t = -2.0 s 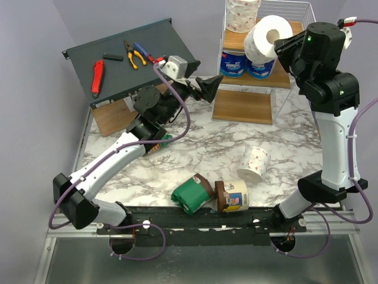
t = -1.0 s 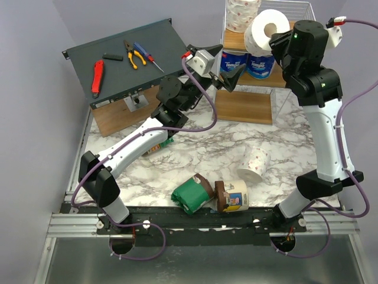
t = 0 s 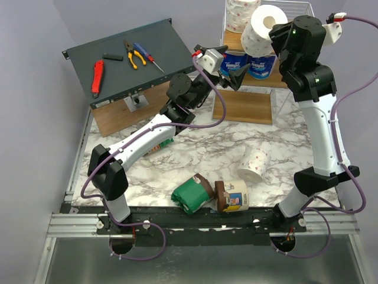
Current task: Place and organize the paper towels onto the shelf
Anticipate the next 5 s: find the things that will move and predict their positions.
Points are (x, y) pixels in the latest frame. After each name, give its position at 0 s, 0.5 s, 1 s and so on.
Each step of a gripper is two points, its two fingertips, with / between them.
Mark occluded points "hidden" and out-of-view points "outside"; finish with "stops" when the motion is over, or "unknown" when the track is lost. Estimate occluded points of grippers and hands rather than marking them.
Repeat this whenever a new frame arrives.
robot's left gripper: (226, 46)/(248, 62) (227, 46)/(248, 62) (226, 47)/(248, 63) (226, 48)/(248, 63) (228, 46)/(250, 61) (232, 37)/(253, 51) (236, 33)/(256, 47) (237, 31)/(257, 41) (236, 30)/(256, 40) (238, 32)/(258, 43) (217, 41)/(240, 55)
robot's right gripper: (277, 27)/(281, 36) (271, 21)/(278, 36) (268, 20)/(277, 38) (266, 18)/(278, 39) (264, 18)/(278, 39) (263, 19)/(276, 40) (262, 20)/(275, 41) (258, 20)/(271, 40) (265, 20)/(277, 40) (274, 28)/(288, 46) (274, 36)/(292, 50)

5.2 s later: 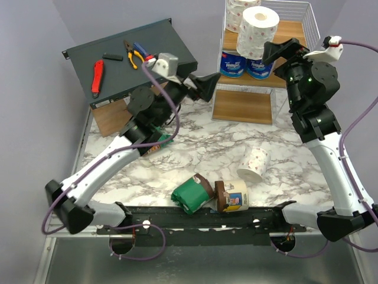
white dotted paper towel roll: (258, 33) (258, 33) (258, 32) (259, 31) (263, 28) (266, 24) (267, 23) (267, 23) (269, 21) (272, 18) (274, 16)
robot's left gripper: (197, 61)/(219, 71) (166, 121)/(185, 127) (156, 148)/(172, 153) (156, 151)/(172, 155) stops
robot's right gripper: (267, 42)/(288, 54) (254, 52)/(276, 57) (246, 53)/(269, 55) (247, 51)/(270, 55) (257, 45)/(280, 54) (266, 40)/(290, 52) (264, 39)/(288, 47) (253, 41)/(276, 49) (260, 34)/(282, 45) (271, 32)/(293, 46) (282, 29)/(303, 44)

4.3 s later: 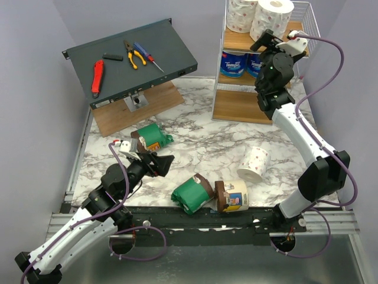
white dotted paper towel roll: (272, 18) (273, 16) (275, 14) (277, 12) stops
robot's right gripper: (265, 32)/(287, 45) (277, 31)/(298, 45) (284, 27)/(304, 42) (280, 22)/(301, 36) (282, 20)/(302, 34) (282, 29)/(302, 43) (304, 13)/(311, 22) (284, 27)/(288, 31) (284, 23)/(288, 27) (285, 18)/(290, 23) (284, 17)/(290, 23)

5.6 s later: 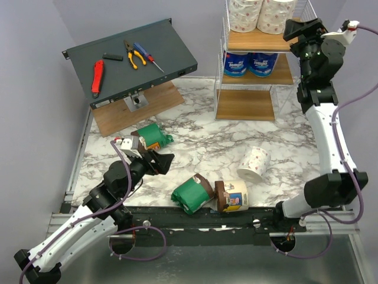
white dotted paper towel roll: (254, 164) (254, 164) (254, 164) (254, 164) (254, 164) (250, 162) (247, 160) (244, 159) stops
robot's left gripper: (156, 152)/(173, 154) (155, 154)/(172, 155) (152, 154)/(170, 154) (153, 158)/(172, 156) (164, 155)/(183, 155) (164, 153)/(183, 154) (164, 153)/(183, 155) (167, 154)/(185, 155) (180, 150)/(197, 152) (210, 153)/(221, 159) (224, 161)/(234, 167)
robot's right gripper: (289, 21)/(300, 33) (256, 51)/(267, 58) (216, 121)/(231, 123) (233, 136)/(249, 142) (254, 137)/(272, 150) (259, 147)/(275, 162) (248, 153)/(264, 166) (234, 146)/(251, 157) (249, 130)/(264, 143) (248, 126)/(263, 139) (244, 133)/(258, 145)

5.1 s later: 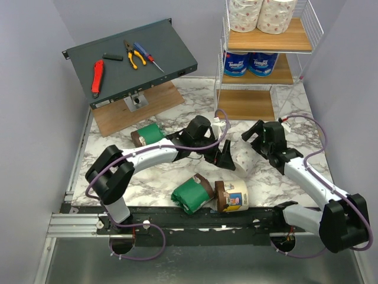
white dotted paper towel roll: (243, 159) (242, 159) (237, 160) (233, 158) (229, 159) (227, 162) (227, 155) (231, 143) (230, 137) (228, 142) (228, 149)
robot's left gripper: (225, 163)/(235, 168) (228, 164)/(239, 168) (217, 156)/(230, 158) (213, 149)/(226, 150) (213, 149)/(226, 150) (213, 149)/(225, 150) (210, 144)/(222, 145) (201, 142)/(214, 142) (188, 141)/(201, 141) (183, 146)/(197, 146) (182, 150)/(196, 150)
robot's right gripper: (243, 135)/(257, 147) (241, 138)/(255, 150) (236, 146)/(248, 158) (231, 143)/(242, 154) (232, 147)/(243, 158) (231, 153)/(238, 159) (233, 154)/(236, 156) (238, 141)/(242, 142) (230, 134)/(236, 134) (220, 141)/(226, 139) (221, 144)/(227, 142)

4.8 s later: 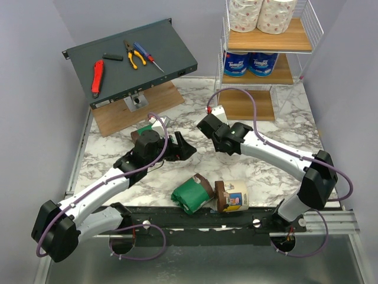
robot's left gripper: (182, 149)/(196, 149) (182, 151)/(195, 151) (181, 151)/(195, 151) (181, 150)/(194, 150) (179, 151)/(193, 150) (174, 152)/(189, 150) stops
robot's right gripper: (222, 144)/(227, 142) (220, 148)/(225, 146) (218, 151)/(225, 148) (211, 151)/(230, 145) (234, 126)/(255, 132) (237, 139)/(252, 150) (240, 142)/(251, 150) (235, 144)/(247, 150) (233, 148)/(243, 152) stops

